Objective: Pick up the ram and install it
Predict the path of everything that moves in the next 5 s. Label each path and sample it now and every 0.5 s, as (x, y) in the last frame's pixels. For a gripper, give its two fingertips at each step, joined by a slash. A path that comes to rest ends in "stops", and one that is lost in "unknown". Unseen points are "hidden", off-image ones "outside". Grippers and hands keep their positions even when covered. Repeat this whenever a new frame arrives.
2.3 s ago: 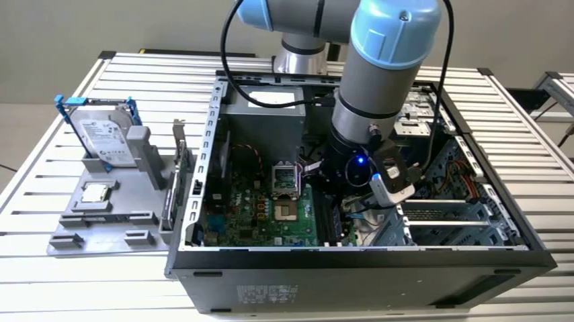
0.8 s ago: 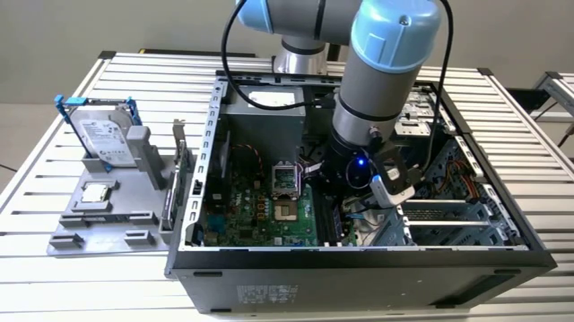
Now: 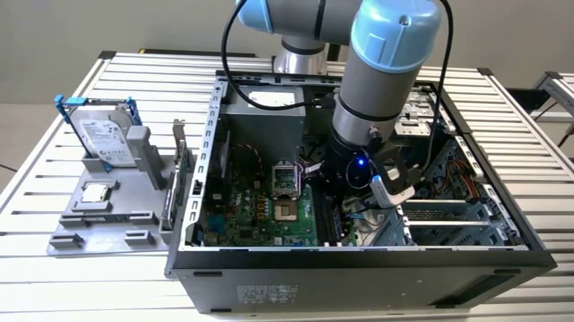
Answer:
gripper: (336, 205)/(336, 205) (345, 203)/(327, 203) (361, 201)/(312, 200) (361, 201)/(312, 200) (363, 198)/(313, 197) (365, 194)/(314, 193) (368, 188)/(316, 187) (341, 192)/(341, 192) stops

